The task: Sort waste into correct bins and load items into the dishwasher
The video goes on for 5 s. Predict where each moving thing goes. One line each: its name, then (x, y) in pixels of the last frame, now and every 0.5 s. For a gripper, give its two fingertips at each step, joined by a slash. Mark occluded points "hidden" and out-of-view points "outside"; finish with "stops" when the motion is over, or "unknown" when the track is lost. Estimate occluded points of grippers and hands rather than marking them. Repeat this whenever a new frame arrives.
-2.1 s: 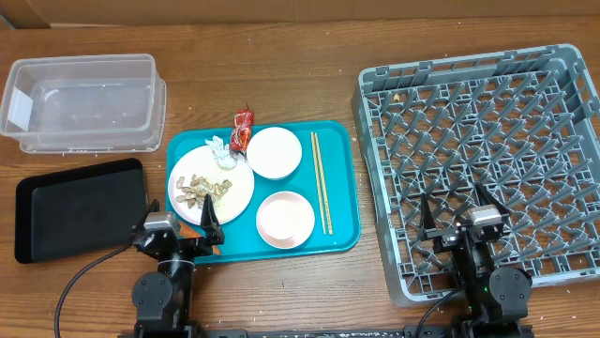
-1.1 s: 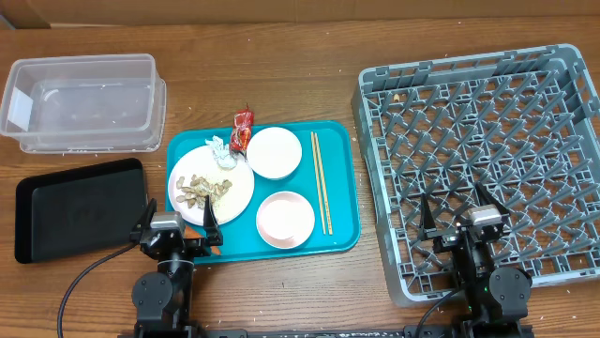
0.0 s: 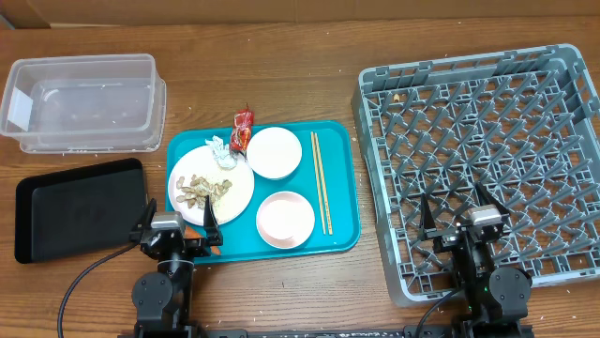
robot's left gripper: (156, 200)/(207, 197) (156, 200)/(207, 197) (156, 200)/(206, 197) (152, 203)/(203, 198) (147, 180)/(199, 173) (167, 173)/(217, 167) (177, 187)/(224, 181) (181, 148)/(222, 138) (219, 139)/(248, 133) (229, 147)/(252, 142) (238, 145)/(238, 145)
robot's right gripper: (423, 195)/(474, 185) (423, 195)/(475, 185) (428, 192)/(478, 187) (439, 180)/(490, 178) (434, 141)/(483, 144) (420, 139)/(467, 144) (422, 129)/(469, 133) (418, 131)/(464, 133) (417, 138)/(463, 142) stops

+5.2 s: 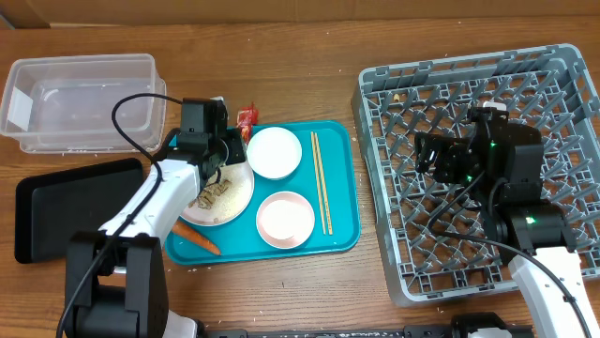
red wrapper: (245, 126) (169, 96) (113, 78) (130, 104) (128, 108) (127, 111) (129, 111) (129, 111) (125, 112) hidden (120, 111)
crumpled white napkin: hidden hidden (221, 152) (221, 152) hidden hidden hidden hidden hidden hidden (75, 123)
robot's left gripper: (234, 142)/(234, 142) (174, 84)/(174, 84) (111, 106)/(121, 100) (173, 133)/(197, 120) (215, 166)/(238, 159) (222, 159)/(225, 158) (208, 136)/(208, 136) (100, 91)/(101, 91) (99, 107)/(118, 94) (178, 128)/(202, 117) (233, 180)/(263, 178)

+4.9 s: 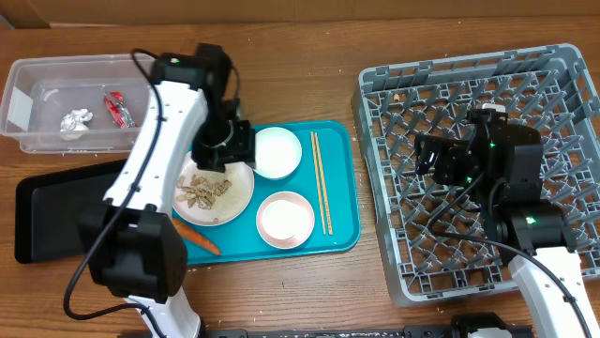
white cup: (284, 220) (284, 220) (284, 217) (289, 192) (318, 100) (345, 100) (361, 114) (374, 125) (372, 123) (370, 122) (382, 115)
small pink bowl: (285, 220) (285, 220) (285, 221) (284, 219) (282, 207) stops
robot's left gripper: (226, 171)/(255, 166) (256, 206)/(287, 211) (267, 219)/(275, 220) (263, 197)/(263, 197) (309, 104)/(309, 104) (333, 108)/(333, 108) (358, 131)/(358, 131) (359, 130)/(359, 130) (357, 127)/(357, 127) (358, 129)/(359, 128) (360, 122)/(360, 122)
robot's right gripper: (416, 141)/(462, 145) (416, 143)/(462, 147) (416, 143)/(462, 147) (420, 142)/(466, 146) (391, 125)/(429, 114) (367, 145)/(383, 110) (367, 139)/(385, 99) (367, 141)/(382, 106) (370, 140)/(379, 115) stops

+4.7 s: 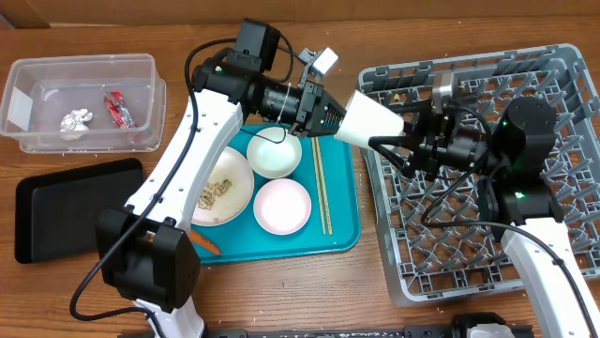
white cup: (369, 121) (390, 111) (411, 102) (438, 102) (490, 145) (542, 187) (583, 220) (580, 216) stops
robot's left gripper: (358, 125)/(359, 125) (360, 122)/(361, 121) (326, 124)/(348, 114) (198, 112)/(231, 97) (178, 112)/(214, 96) (178, 115)/(214, 99) (177, 116)/(214, 100) (177, 116)/(214, 100) (177, 118)/(214, 102) (172, 141)/(211, 124) (161, 156)/(203, 139)
robot's right gripper: (371, 140)/(379, 114) (371, 138)/(380, 112) (372, 128)/(384, 106) (447, 106)/(466, 107) (551, 158)/(577, 181) (585, 208)/outside (592, 201)/outside (586, 193)/outside (574, 184)/outside (509, 101)/(541, 125) (322, 141)/(357, 132)

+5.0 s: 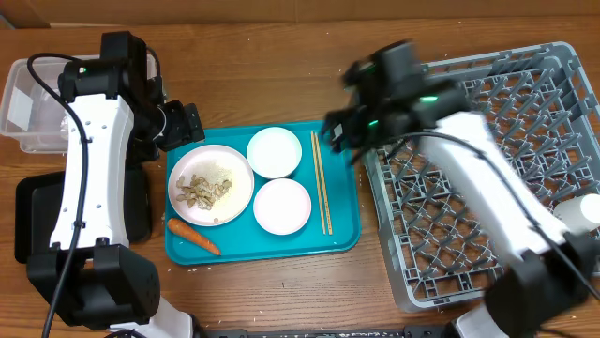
small pink bowl: (282, 207) (282, 207) (288, 211) (319, 139) hidden (594, 89) (548, 94) hidden hidden (498, 105) (498, 105)
robot's right gripper: (322, 141)/(357, 132) (296, 200)/(319, 189) (313, 205)/(314, 205) (338, 150)/(338, 150) (557, 61)/(557, 61) outside (538, 119)/(538, 119) (480, 122)/(514, 128) (368, 75)/(406, 72) (288, 128)/(316, 119) (290, 153)/(297, 151)

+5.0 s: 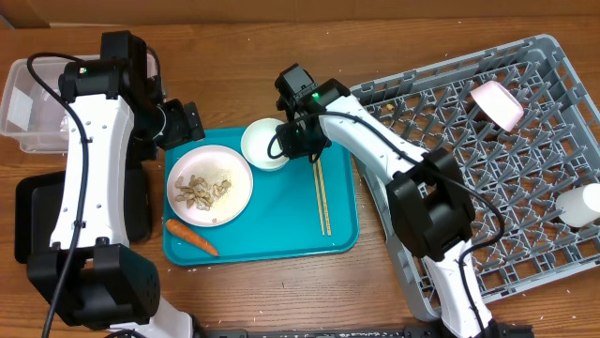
white cup: (582, 205) (582, 205) (582, 205) (582, 205) (582, 205) (582, 205) (582, 205) (582, 205) (581, 205) (579, 215) (577, 218)
small white bowl: (267, 144) (285, 140) (452, 68) (446, 90) (441, 113) (426, 133) (418, 140) (418, 140) (423, 135) (430, 127) (432, 125)
robot's right gripper: (290, 153)/(297, 151) (317, 130)/(317, 130) (492, 70)/(492, 70) (519, 123)/(519, 123) (458, 138)/(459, 138) (404, 134)/(441, 142) (372, 129)/(372, 129) (366, 159)/(366, 159) (359, 151)/(359, 151) (363, 122)/(363, 122) (336, 128)/(353, 125)

